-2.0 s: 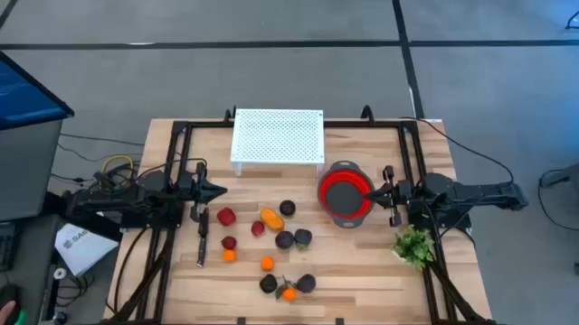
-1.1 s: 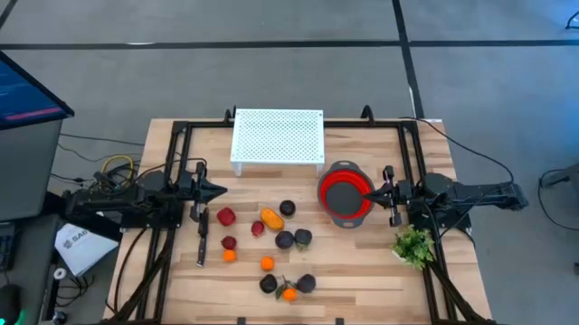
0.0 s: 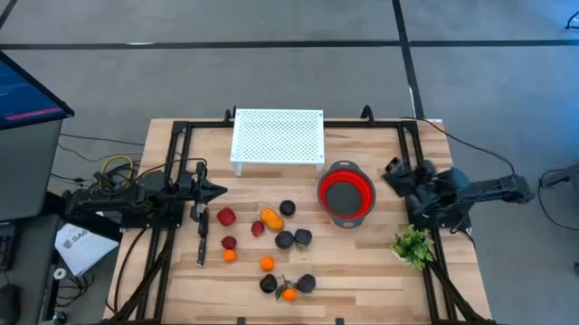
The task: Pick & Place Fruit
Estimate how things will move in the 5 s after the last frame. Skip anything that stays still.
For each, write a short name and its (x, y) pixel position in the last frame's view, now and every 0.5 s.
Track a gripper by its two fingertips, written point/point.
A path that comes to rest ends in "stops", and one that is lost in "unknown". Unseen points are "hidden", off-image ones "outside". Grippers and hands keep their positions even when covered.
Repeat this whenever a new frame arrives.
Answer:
red and grey colander: (346, 194) (346, 194) (346, 194) (346, 194) (346, 196) (343, 224) (302, 189) (272, 142) (253, 121) (251, 115) (254, 112)
robot's right gripper: (380, 178)/(380, 178) (330, 202)/(330, 201) (358, 191)/(365, 182) (364, 179)/(371, 172) (363, 181)/(366, 179) (365, 207)/(366, 207) (318, 185)/(318, 184) (300, 118)/(301, 117) (270, 110)/(271, 110) (274, 105)/(274, 105) (276, 104)/(277, 104)

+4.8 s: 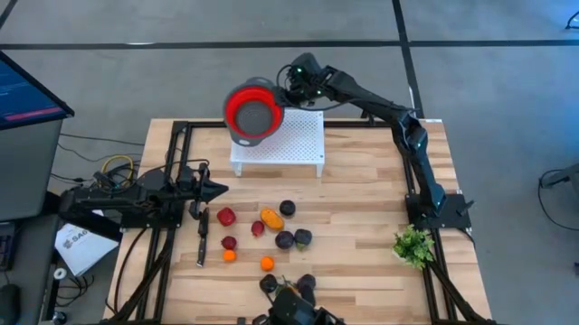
robot's left gripper: (229, 188)/(229, 189) (230, 188)/(230, 189) (230, 188)/(230, 189) (230, 188)/(230, 188) (229, 187)/(229, 188) (232, 199)/(232, 200) (235, 223)/(234, 230) (219, 209)/(218, 228) (227, 205)/(227, 223) stops
robot's right gripper: (275, 104)/(277, 104) (276, 103)/(278, 103) (272, 108)/(274, 108) (268, 105)/(275, 104) (289, 104)/(299, 93) (302, 198)/(309, 188) (298, 225)/(303, 217) (275, 228)/(281, 212) (274, 229)/(280, 212) (286, 240)/(287, 236) (290, 239)/(290, 238)

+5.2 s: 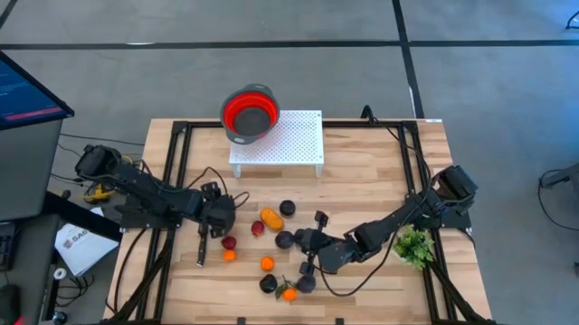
large red fruit: hidden hidden (261, 176) (258, 145) (255, 114) stops
robot's left gripper: (222, 199)/(226, 218) (230, 209)/(233, 223) (265, 162)/(269, 180) (247, 95)/(258, 108) (252, 102)/(262, 113) (250, 104)/(262, 115) (250, 102)/(262, 114) (247, 109)/(255, 126) (231, 216)/(225, 235) (219, 229)/(216, 247) (228, 233)/(226, 248)
robot's right gripper: (290, 237)/(290, 237) (289, 235)/(289, 235) (286, 230)/(286, 229) (285, 228)/(285, 228) (285, 228)/(285, 228) (285, 228)/(285, 228) (285, 228)/(285, 228) (284, 227)/(284, 227) stops

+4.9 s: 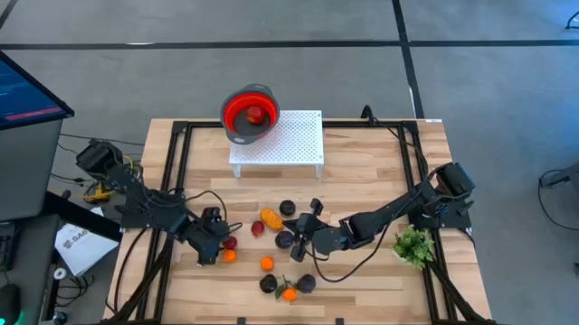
small dark red fruit: (229, 243) (230, 243) (233, 227) (251, 160) hidden hidden hidden hidden hidden (242, 125) (242, 125)
robot's left gripper: (225, 231)/(224, 248) (232, 237)/(231, 249) (236, 221)/(236, 231) (252, 131)/(251, 141) (237, 91)/(230, 97) (248, 98)/(240, 104) (250, 96)/(241, 103) (251, 91)/(239, 101) (228, 70)/(232, 87) (227, 174)/(222, 186) (227, 233)/(222, 243)

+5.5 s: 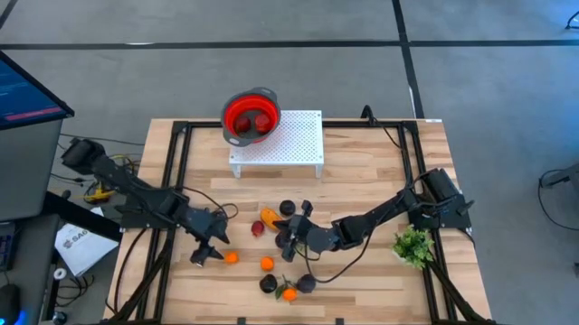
small orange fruit: (231, 257) (231, 257) (233, 254) (235, 230) (236, 207) (237, 183) (244, 147) (249, 116) hidden hidden hidden
robot's left gripper: (228, 244)/(223, 259) (234, 248)/(230, 263) (236, 244)/(233, 259) (236, 248)/(235, 256) (241, 231)/(239, 241) (238, 176)/(241, 186) (239, 124)/(245, 132) (247, 113)/(252, 120) (250, 117)/(255, 124) (251, 120)/(255, 128) (245, 182)/(244, 190)
robot's right gripper: (273, 223)/(273, 223) (273, 223)/(273, 223) (273, 223)/(273, 223) (273, 223)/(273, 223) (273, 223)/(273, 223) (273, 223)/(273, 223) (273, 223)/(273, 223) (273, 223)/(273, 223) (273, 223)/(273, 223) (273, 222)/(273, 222) (280, 214)/(280, 212)

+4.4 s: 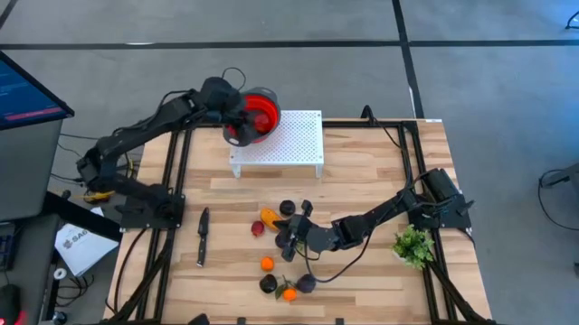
round black fruit: (287, 208) (287, 208) (287, 208) (287, 208) (283, 200) (261, 151) (246, 130) (239, 123) (241, 124) stops
dark mangosteen with green cap: (303, 237) (303, 237) (303, 237) (307, 242) (312, 248) (312, 254) stops
robot's left gripper: (250, 116)/(255, 123) (245, 168)/(245, 176) (241, 231)/(237, 238) (244, 226)/(242, 233) (245, 226)/(242, 233) (243, 214)/(242, 221) stops
robot's right gripper: (273, 223)/(273, 223) (277, 217)/(277, 216) (283, 211)/(287, 199) (284, 212)/(290, 197) (279, 207)/(285, 195) (251, 155)/(259, 141) (234, 120)/(242, 110) (233, 125)/(240, 115) (233, 124)/(240, 114) (232, 120)/(241, 108) (242, 123)/(250, 105)

